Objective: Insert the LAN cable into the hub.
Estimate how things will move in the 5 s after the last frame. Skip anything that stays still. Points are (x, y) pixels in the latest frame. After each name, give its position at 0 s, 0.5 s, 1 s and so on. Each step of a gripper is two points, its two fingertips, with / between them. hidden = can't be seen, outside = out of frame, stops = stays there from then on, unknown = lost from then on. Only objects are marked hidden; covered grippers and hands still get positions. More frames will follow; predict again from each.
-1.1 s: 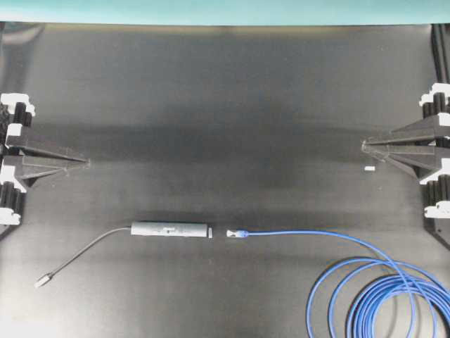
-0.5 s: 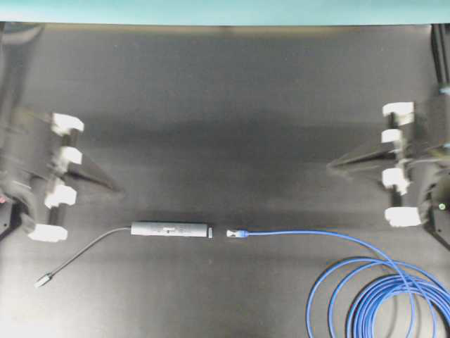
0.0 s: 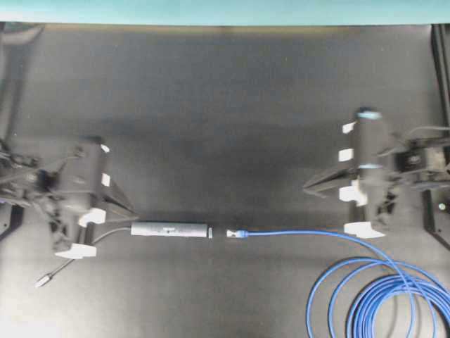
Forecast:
robot's left gripper: (147, 210)/(146, 214) (165, 219)/(165, 224) (165, 198)/(161, 237) (171, 205)/(165, 242) (177, 206)/(174, 241) (180, 222)/(178, 238) (190, 208)/(189, 225) (181, 213)/(180, 230) (182, 213)/(181, 230) (183, 213)/(182, 230) (186, 214)/(185, 232)
robot's right gripper: (302, 188)/(302, 182) (283, 194)/(283, 188) (286, 198)/(286, 192) (286, 198)/(286, 192) (285, 199)/(285, 193) (285, 201)/(285, 195) (266, 207)/(267, 201) (249, 243)/(251, 201) (243, 256)/(243, 216) (240, 241)/(240, 230) (237, 236)/(237, 225)

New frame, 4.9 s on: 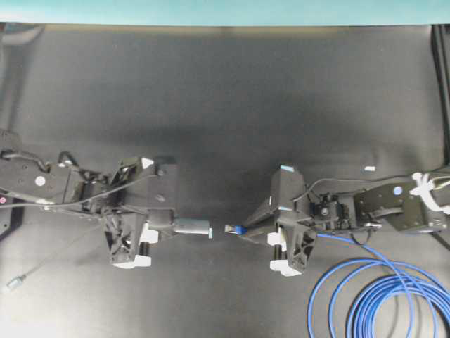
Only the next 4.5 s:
silver USB hub: (167, 225) (175, 225) (173, 225) (175, 225) (180, 226) (181, 228) (177, 225) (181, 225) (178, 227) (177, 227)
robot's left gripper: (185, 215)/(184, 233) (194, 214)/(193, 232) (194, 214)/(191, 233) (197, 215)/(194, 233) (203, 214)/(200, 232) (214, 215)/(211, 233) (201, 215)/(198, 233) (201, 216)/(199, 233) (194, 211)/(192, 239) unknown
robot's right gripper: (238, 236)/(239, 225) (229, 239)/(229, 227) (227, 239)/(227, 227) (225, 234)/(226, 223) (221, 235)/(222, 224) (218, 236)/(219, 224) (223, 234)/(224, 222) (233, 249)/(235, 208) (254, 245)/(254, 201) unknown

